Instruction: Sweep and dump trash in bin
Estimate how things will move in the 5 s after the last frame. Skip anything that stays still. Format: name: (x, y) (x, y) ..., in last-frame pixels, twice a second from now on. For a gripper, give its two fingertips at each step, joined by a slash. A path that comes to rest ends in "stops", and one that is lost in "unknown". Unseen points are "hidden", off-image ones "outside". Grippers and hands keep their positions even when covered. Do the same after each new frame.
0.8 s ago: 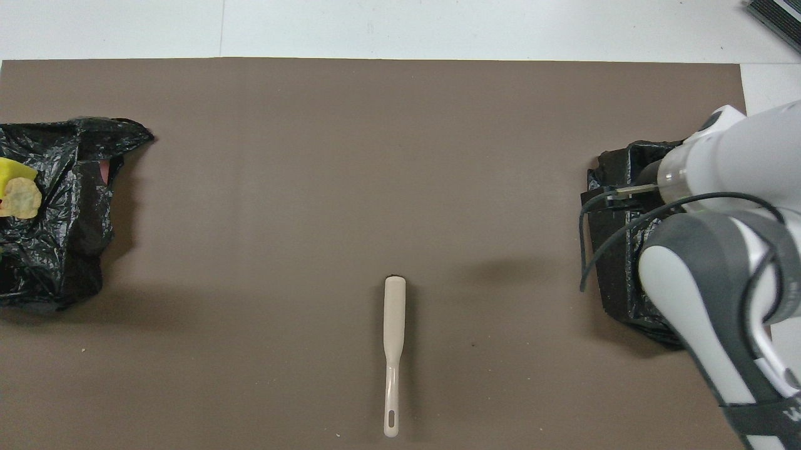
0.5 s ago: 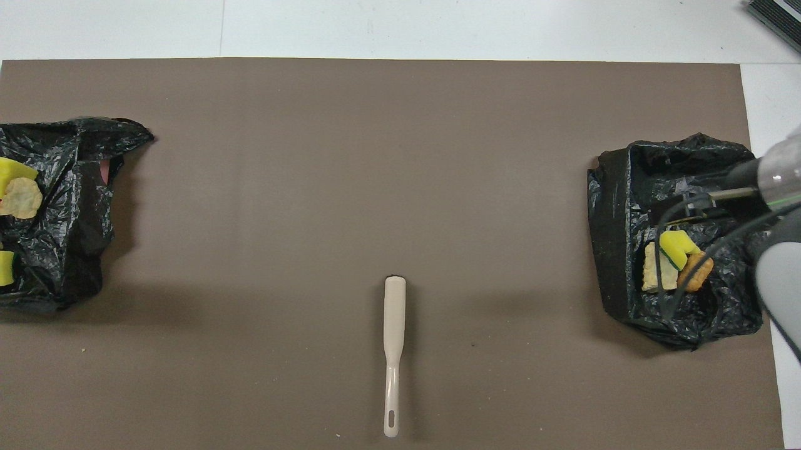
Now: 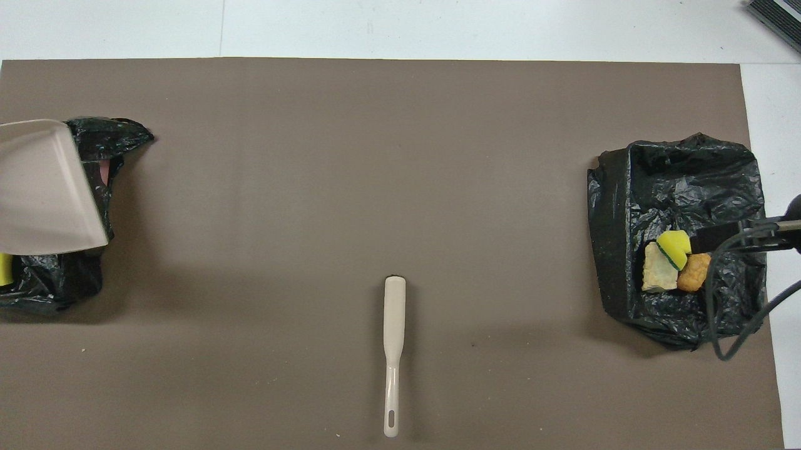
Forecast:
beige dustpan: (30, 191) (161, 170) (293, 164) (363, 164) (382, 165) stops
robot's left gripper: outside (100, 222)/(85, 209) (274, 221)/(258, 217) (365, 218)/(349, 217) (395, 217)/(379, 218) (405, 215)/(368, 217) (333, 202)/(281, 204) (174, 203)/(109, 196) (62, 217)/outside (59, 213)/outside (60, 223)/outside
robot's right gripper: (762, 242)/(695, 245) (769, 244)/(702, 246) (776, 233)/(707, 235) stops

